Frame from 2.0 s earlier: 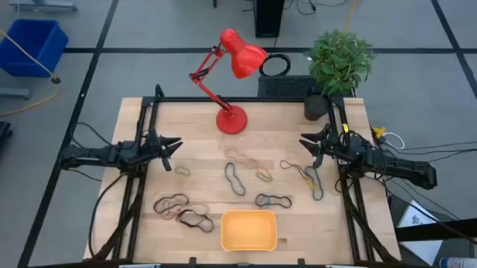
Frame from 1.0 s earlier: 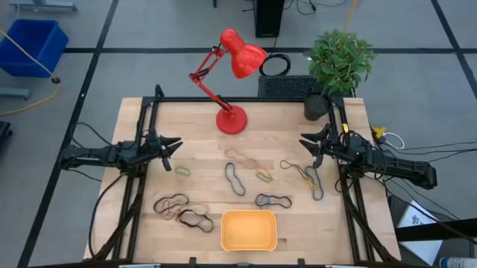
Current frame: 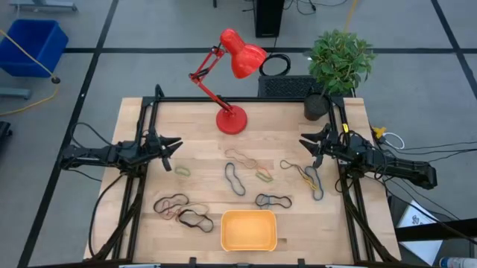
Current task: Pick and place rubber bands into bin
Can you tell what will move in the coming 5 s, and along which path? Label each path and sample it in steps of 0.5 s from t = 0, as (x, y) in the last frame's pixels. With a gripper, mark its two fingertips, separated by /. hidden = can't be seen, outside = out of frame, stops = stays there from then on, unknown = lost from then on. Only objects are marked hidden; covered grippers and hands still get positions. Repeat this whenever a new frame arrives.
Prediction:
robot's left gripper: (182, 139)/(183, 143) (182, 139)/(183, 143) (182, 139)/(183, 143) (182, 138)/(183, 142) (183, 141)/(184, 145) (207, 153)/(207, 157) (231, 167)/(229, 171) (234, 179)/(231, 182) (231, 181)/(228, 184) stops

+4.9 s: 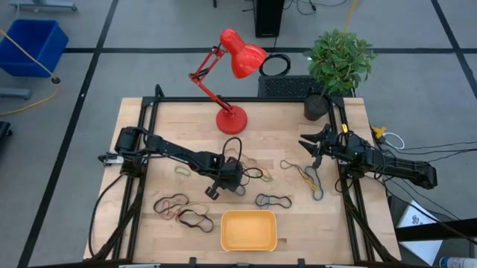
wide blue rubber band: (236, 180) (235, 167) (223, 152) (219, 149) (236, 175) (251, 210) (253, 225) (252, 229) stops
robot's left gripper: (230, 183)/(229, 183) (233, 172)/(233, 172) (227, 147)/(227, 148) (221, 143)/(221, 144) (239, 179)/(238, 180) (256, 215)/(256, 215) (254, 233)/(254, 233) (252, 232)/(252, 234) (252, 232)/(252, 234) (253, 228)/(253, 232) (252, 216)/(248, 224)

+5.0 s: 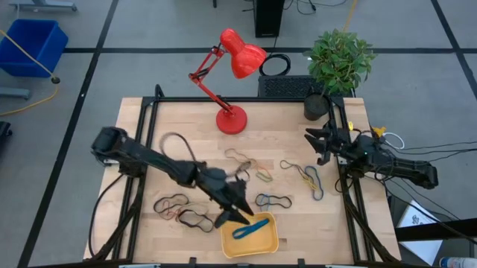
black rubber band: (274, 201) (274, 201) (274, 201) (274, 201) (274, 201) (274, 201) (272, 192) (270, 172) (261, 189) (254, 213) (250, 229)
small light blue rubber band: (265, 203) (265, 203) (265, 203) (265, 203) (265, 203) (265, 203) (269, 195) (279, 176) hidden (282, 176) (282, 176)
robot's left gripper: (252, 216)/(248, 224) (225, 177)/(221, 188) (217, 156)/(215, 166) (216, 151)/(214, 161) stops
robot's right gripper: (304, 135)/(305, 130) (289, 138)/(290, 132) (276, 184)/(275, 178) (281, 200)/(280, 194) (282, 200)/(281, 198) (282, 199)/(282, 199) (278, 184)/(278, 184) (273, 158)/(273, 158) (265, 168)/(265, 168) (250, 207)/(250, 207) (248, 224)/(248, 224)

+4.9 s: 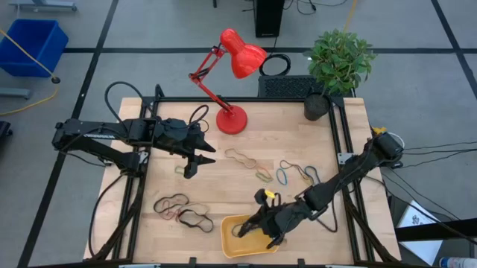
robot's right gripper: (248, 222)/(248, 222) (248, 226)/(248, 225) (249, 228)/(247, 224) (259, 216)/(257, 208) (282, 197)/(280, 190) (279, 177)/(280, 170) (280, 182)/(281, 176) (280, 184)/(280, 178) (279, 184)/(280, 178) (282, 180)/(283, 174) (283, 178)/(284, 173)

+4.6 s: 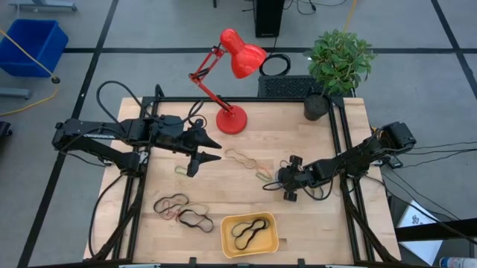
small light blue rubber band: (282, 176) hidden hidden hidden hidden (284, 177) (284, 177) (284, 178) (285, 178) (273, 170) (262, 171)
robot's right gripper: (283, 180)/(284, 174) (283, 178)/(284, 173) (285, 177)/(287, 171) (285, 183)/(286, 178) (287, 185)/(289, 180) (292, 187)/(294, 182) (288, 188)/(290, 183) (290, 187)/(290, 186) (288, 187)/(288, 187) (271, 171)/(271, 171) (265, 173)/(265, 173)

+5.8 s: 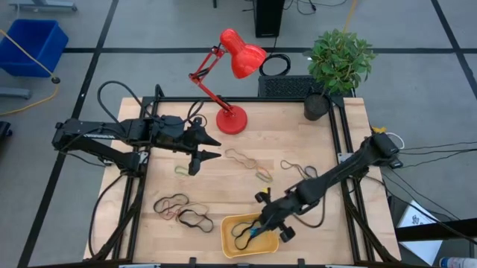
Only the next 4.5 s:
robot's left gripper: (221, 145)/(221, 155) (221, 145)/(221, 155) (221, 145)/(221, 155) (221, 145)/(221, 155) (222, 146)/(222, 156) (222, 149)/(221, 159) (215, 167)/(213, 178) (201, 201)/(200, 211) (197, 211)/(196, 221) (200, 208)/(199, 217)
robot's right gripper: (261, 224)/(261, 224) (260, 225)/(260, 224) (261, 227)/(258, 222) (261, 201)/(258, 190) (277, 183)/(276, 173) (274, 173)/(275, 163) (273, 167)/(274, 157) (272, 160)/(273, 151) stops

